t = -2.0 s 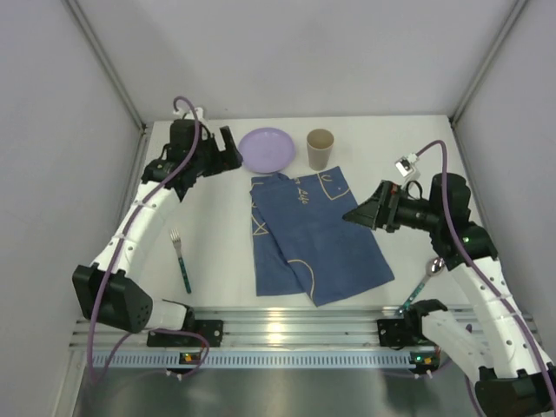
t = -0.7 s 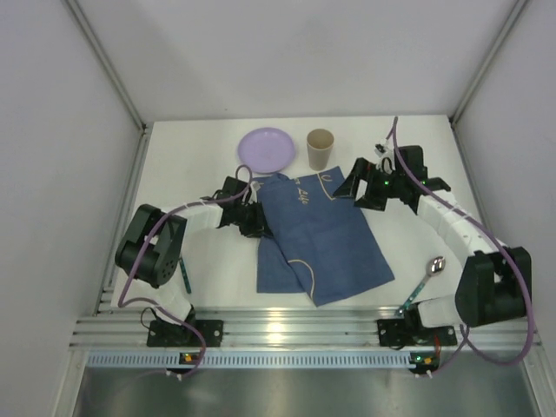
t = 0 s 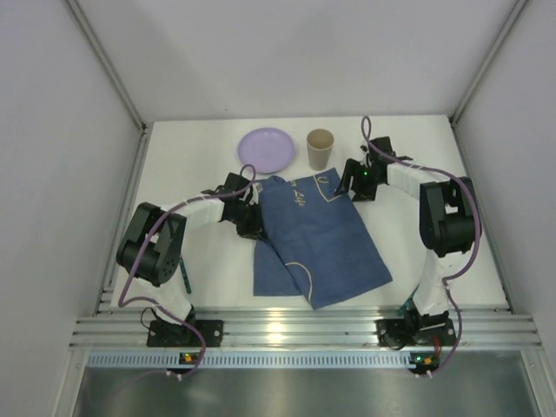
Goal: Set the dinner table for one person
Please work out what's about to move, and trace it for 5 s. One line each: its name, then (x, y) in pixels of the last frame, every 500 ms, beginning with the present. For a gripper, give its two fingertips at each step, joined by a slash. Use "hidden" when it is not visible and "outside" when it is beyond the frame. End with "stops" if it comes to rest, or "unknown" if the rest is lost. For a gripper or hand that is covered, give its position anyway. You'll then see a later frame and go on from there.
blue cloth placemat: (313, 238) (311, 239) (312, 235) (302, 239) stops
purple plate: (267, 149) (267, 149) (267, 149) (267, 149) (267, 149) (269, 148) (278, 143) (281, 155) (289, 233) (290, 249) (288, 249)
robot's left gripper: (267, 239)/(267, 239) (262, 239)/(262, 238) (237, 231)/(237, 230) (210, 246)/(237, 236) (218, 191)/(243, 180) (241, 162)/(261, 150) (255, 154)/(255, 154) (251, 153)/(251, 153) (266, 234)/(267, 234) (248, 236)/(271, 230) (244, 208)/(266, 202)
robot's right gripper: (336, 195)/(351, 200) (331, 213)/(331, 213) (385, 205)/(385, 205) (359, 197)/(380, 204) (357, 197)/(385, 204) (366, 200)/(395, 207) (344, 156)/(368, 165) (331, 128)/(353, 139) (329, 147)/(351, 157) (329, 145)/(352, 154) (319, 136)/(346, 139)

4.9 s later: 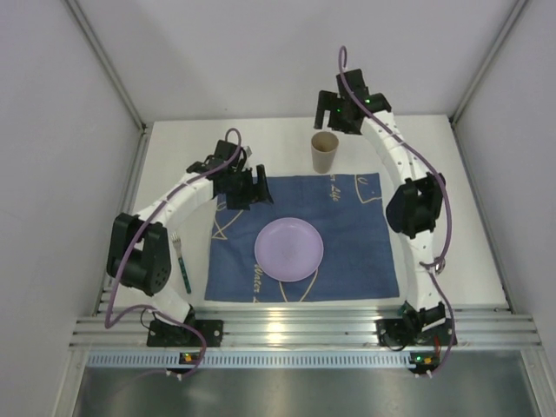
beige cup: (324, 152) (328, 150) (341, 134) (357, 191) (353, 177) (357, 190) stops
green-handled fork: (181, 261) (181, 261) (181, 261) (181, 261) (181, 261) (191, 250) (177, 233) (209, 224) (233, 238) (232, 244) (232, 242)
robot's left gripper: (249, 208)/(272, 202) (216, 204)/(235, 195) (176, 229)/(200, 211) (172, 259)/(194, 240) (175, 261)/(195, 247) (190, 248)/(191, 248) (171, 230)/(172, 230) (197, 199)/(198, 199) (233, 232)/(233, 232) (228, 235)/(247, 232) (226, 224)/(245, 221)
robot's right gripper: (318, 127)/(345, 131) (337, 154)/(338, 154) (357, 135)/(357, 135) (371, 201)/(372, 202) (368, 177)/(368, 177) (369, 192)/(372, 192) (353, 181)/(382, 187) (374, 156)/(407, 164) (400, 208)/(431, 222) (421, 219)/(451, 238) (413, 258)/(436, 282)

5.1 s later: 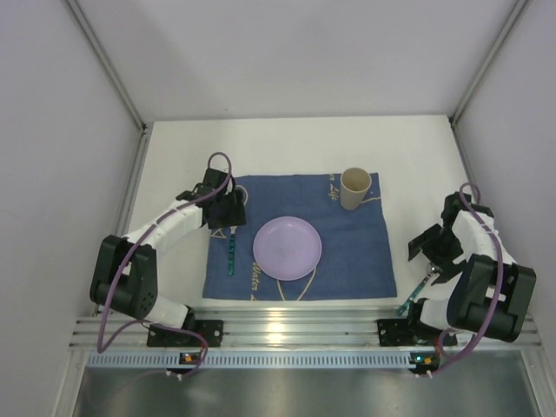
green-handled spoon: (422, 284) (421, 284) (426, 270) (427, 267) (427, 267) (425, 266) (399, 256) (359, 242) (339, 244) (333, 245) (331, 244)
robot's left gripper: (226, 225)/(245, 222) (221, 229)/(238, 226) (223, 225)/(241, 221) (223, 219)/(244, 214) (222, 232)/(242, 227) (226, 236)/(246, 231) (228, 227)/(247, 223) (220, 224)/(245, 218) (211, 225)/(237, 218) (204, 231)/(231, 223) (205, 226)/(231, 218)
robot's right gripper: (413, 261)/(433, 284) (420, 286)/(420, 287) (428, 239)/(428, 239) (392, 217)/(418, 229) (415, 250)/(441, 270) (418, 265)/(423, 269) (433, 252)/(434, 253) (362, 214)/(362, 214) (337, 241)/(338, 241) (329, 244)/(342, 244) (327, 222)/(349, 220)

